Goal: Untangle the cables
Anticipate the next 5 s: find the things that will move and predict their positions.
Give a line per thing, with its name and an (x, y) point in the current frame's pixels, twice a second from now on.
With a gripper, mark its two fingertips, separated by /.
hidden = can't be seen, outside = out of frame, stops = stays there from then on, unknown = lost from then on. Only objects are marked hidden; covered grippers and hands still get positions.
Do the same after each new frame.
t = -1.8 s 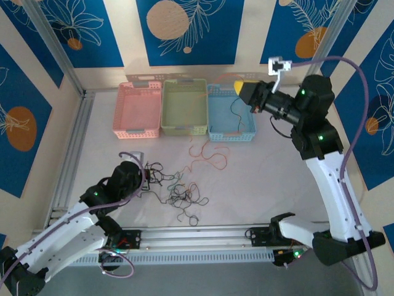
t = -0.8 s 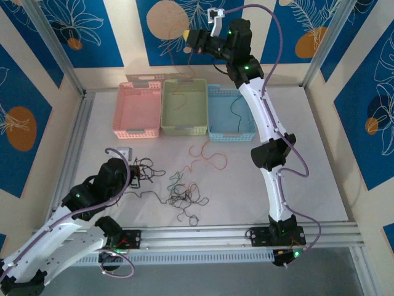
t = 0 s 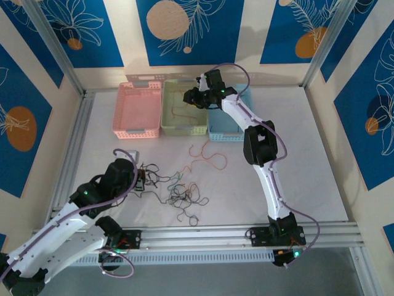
black cable: (151, 176) (155, 176) (165, 178) (175, 179) (176, 178) (176, 178) (174, 172) (167, 155) (143, 152) (139, 132) (141, 112)
black cable: (150, 175) (155, 176) (165, 176) (176, 177) (177, 177) (178, 176) (181, 172) (205, 163) (231, 153) (237, 156) (235, 160)
black cable: (151, 177) (156, 178) (166, 179) (177, 181) (178, 181) (178, 180) (181, 177) (204, 167) (230, 156) (236, 159) (234, 163)
robot's left gripper: (142, 171)/(143, 171) (146, 171)/(147, 171) (158, 169)/(159, 169) (170, 170)/(170, 170) (173, 171)/(174, 171) (172, 170)/(172, 170) (170, 168)/(170, 169) (151, 163)/(151, 163) (130, 156)/(131, 156) (124, 134)/(124, 134) (129, 98)/(129, 98)
robot's right gripper: (183, 100)/(188, 102) (187, 98)/(196, 99) (193, 174)/(200, 170) (187, 173)/(192, 166) (181, 170)/(185, 164) (179, 172)/(183, 168) (181, 166)/(181, 166) (216, 154)/(216, 154) (235, 148)/(235, 148) (238, 153)/(238, 153) (236, 154)/(236, 154)

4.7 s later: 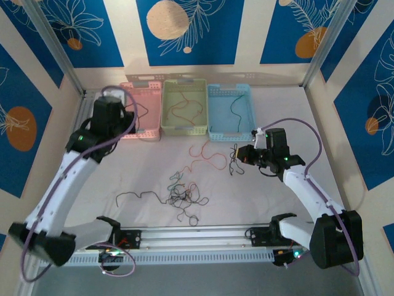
black cable: (139, 119) (142, 108) (144, 108) stops
black cable: (236, 159) (234, 160) (226, 158) (219, 157) (204, 166) (201, 169) (200, 167) (198, 166) (201, 158) (206, 149) (206, 141)
black cable: (235, 162) (233, 163) (226, 161) (218, 159) (204, 168) (201, 171) (199, 169) (197, 167) (199, 159) (202, 149) (201, 140)
robot's left gripper: (126, 115)/(126, 115) (129, 95)/(129, 95) (128, 105)/(140, 103) (163, 141)/(173, 142) (187, 158)/(194, 164) (191, 154)/(200, 156) (193, 159)/(200, 159) (196, 154)/(196, 154) (170, 147)/(170, 147) (155, 148)/(156, 148) (171, 153)/(177, 152)
robot's right gripper: (237, 153)/(237, 153) (236, 155)/(236, 155) (234, 156)/(235, 156) (223, 151)/(223, 151) (206, 161)/(206, 161) (204, 164)/(204, 164) (202, 166)/(202, 166) (203, 167)/(203, 166) (218, 152)/(219, 152) (230, 153)/(230, 153) (221, 143)/(222, 143)

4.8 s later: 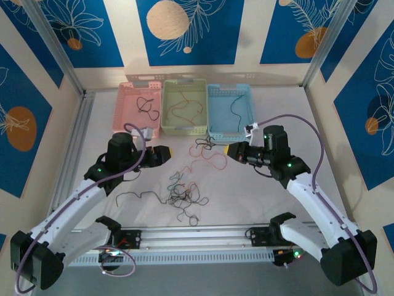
black cable: (209, 144) (202, 136) (195, 130) (191, 133) (190, 134) (194, 136) (202, 140) (210, 144) (221, 143) (237, 137) (241, 128)
black cable: (204, 143) (197, 136) (189, 132) (184, 134) (183, 134) (182, 136) (182, 142) (182, 148) (174, 150) (154, 148) (136, 147)
robot's left gripper: (166, 152)/(173, 151) (170, 152)/(178, 152) (177, 147)/(184, 149) (180, 146)/(186, 149) (182, 142)/(188, 145) (188, 141)/(191, 143) (187, 145)/(187, 146) (173, 153)/(173, 154) (160, 154)/(161, 154) (149, 153)/(149, 153) (129, 153)/(130, 153)
robot's right gripper: (225, 150)/(225, 150) (219, 137)/(219, 138) (213, 135)/(213, 136) (210, 137)/(210, 137) (208, 137)/(208, 137) (208, 138)/(208, 139) (216, 138)/(216, 138) (247, 143)/(247, 143) (257, 144)/(257, 144) (265, 143)/(265, 143) (268, 134)/(269, 134)

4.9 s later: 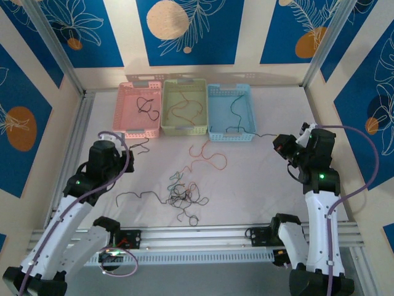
black cable: (147, 109) (147, 109) (146, 109) (140, 109) (135, 109) (131, 109) (131, 109) (138, 111) (147, 114) stops
black cable: (250, 131) (205, 117) (166, 106) (152, 112) (137, 118) (129, 123) stops
black cable: (138, 146) (129, 149) (121, 152) (123, 151) (124, 150) (114, 137) (90, 105) (94, 106) (105, 116) (108, 119) (108, 119)
pink basket: (138, 110) (138, 110) (137, 110) (131, 110) (126, 110) (122, 110) (122, 110) (129, 113) (136, 115) stops
robot's left gripper: (130, 153)/(130, 153) (122, 151)/(122, 151) (110, 159)/(110, 159) (108, 164)/(109, 164) (109, 163)/(109, 163) (107, 133)/(108, 133) (81, 110)/(81, 110) (92, 121)/(93, 120) (110, 125)/(110, 125) (113, 127)/(113, 127) (113, 127)/(113, 127)
robot's right gripper: (275, 138)/(276, 139) (233, 119)/(233, 119) (187, 91)/(187, 91) (163, 108)/(163, 108) (154, 117)/(155, 117) (157, 116)/(157, 116) (156, 120)/(156, 120) (147, 120)/(147, 119) (145, 120)/(145, 120) stops

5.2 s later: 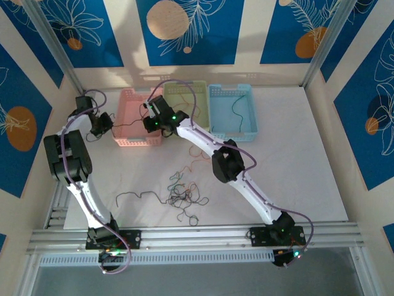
black cable: (129, 124) (139, 125) (135, 137) stops
black cable: (108, 118) (100, 105) (102, 101) (131, 105) (153, 110) (148, 115) (142, 117) stops
robot's left gripper: (111, 127)/(111, 126) (96, 114)/(97, 114) (99, 110)/(99, 110) (131, 106)/(132, 106) (144, 112)/(144, 112) (127, 108)/(139, 103) (125, 132)/(137, 128) (126, 155)/(138, 153) (129, 157)/(140, 155) (129, 157)/(140, 155) (142, 157)/(151, 156)
robot's right gripper: (145, 124)/(147, 123) (150, 110)/(156, 108) (152, 104)/(158, 103) (173, 112)/(180, 111) (182, 135)/(189, 132) (198, 152)/(207, 149) (206, 165)/(216, 163) (203, 167)/(214, 163) (207, 166)/(212, 164) (206, 155)/(206, 154) (209, 149)/(209, 149)

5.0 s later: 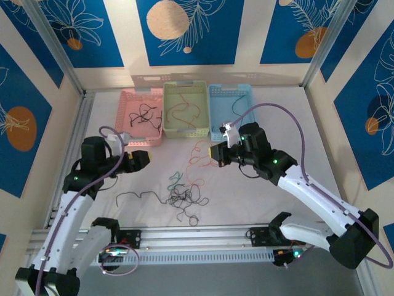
red cable: (200, 163) (211, 163) (215, 165) (217, 164) (222, 161) (227, 151) (229, 132) (227, 99) (207, 91) (189, 92) (188, 99)
tangled black cable: (179, 201) (179, 201) (179, 201) (179, 201) (190, 205) (194, 203) (196, 189) (202, 168) (203, 164) stops
green cable: (175, 182) (175, 182) (175, 182) (175, 182) (176, 184) (172, 183) (169, 181) (168, 182) stops
robot's left gripper: (142, 157)/(151, 156) (160, 170)/(172, 172) (170, 176)/(183, 184) (175, 172)/(185, 179) (173, 173)/(174, 173) (163, 172)/(164, 173) (160, 168)/(161, 169) (159, 171)/(159, 172) (160, 171)/(161, 171) (159, 170)/(160, 170) (156, 172)/(157, 172)
robot's right gripper: (209, 149)/(209, 149) (228, 145)/(228, 145) (237, 149)/(237, 149) (237, 152)/(237, 152) (235, 140)/(235, 140) (241, 110)/(241, 110) (242, 89)/(242, 89) (244, 56)/(244, 56) (213, 59)/(213, 58) (188, 55)/(189, 55) (188, 74)/(188, 74)

